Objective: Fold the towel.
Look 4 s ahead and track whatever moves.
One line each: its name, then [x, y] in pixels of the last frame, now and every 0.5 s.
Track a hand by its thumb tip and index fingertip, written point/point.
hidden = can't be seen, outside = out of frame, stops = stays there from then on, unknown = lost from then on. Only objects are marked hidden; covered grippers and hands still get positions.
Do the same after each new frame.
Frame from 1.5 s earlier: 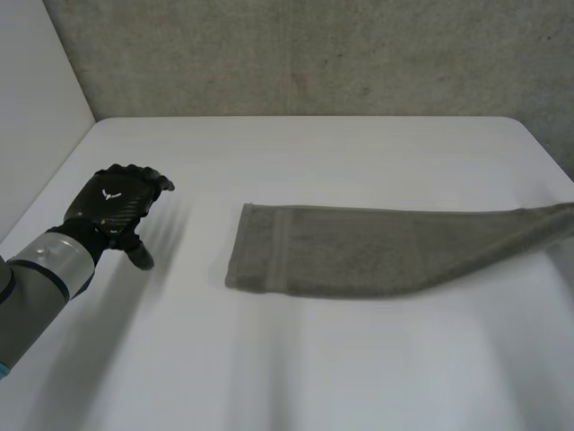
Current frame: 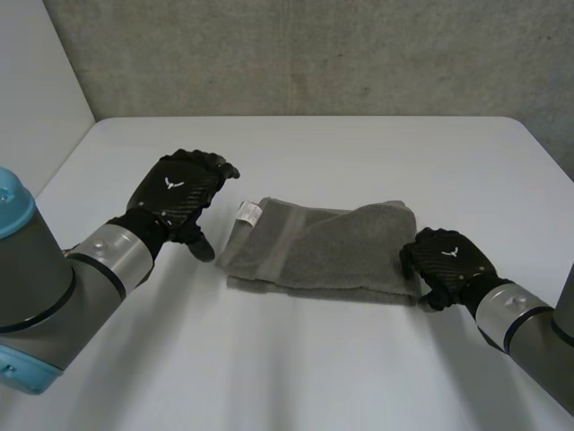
gray towel: [325, 251] [325, 251] [325, 251] [377, 266] [327, 265] [329, 268] [329, 268] [326, 272] [325, 273]
left hand: [208, 258]/[237, 175] [213, 266]/[242, 184] [213, 269]/[242, 187] [210, 271]/[238, 188] [210, 267]/[238, 184] [207, 249]/[233, 165] [295, 240]/[314, 160] [297, 312]/[314, 243] [270, 292]/[290, 216]
right hand: [422, 304]/[407, 273] [421, 306]/[404, 270] [419, 292]/[403, 271] [491, 271]/[479, 255] [291, 285]/[269, 253] [293, 333]/[248, 276] [398, 271]/[375, 190] [361, 293]/[341, 224] [352, 278]/[328, 199]

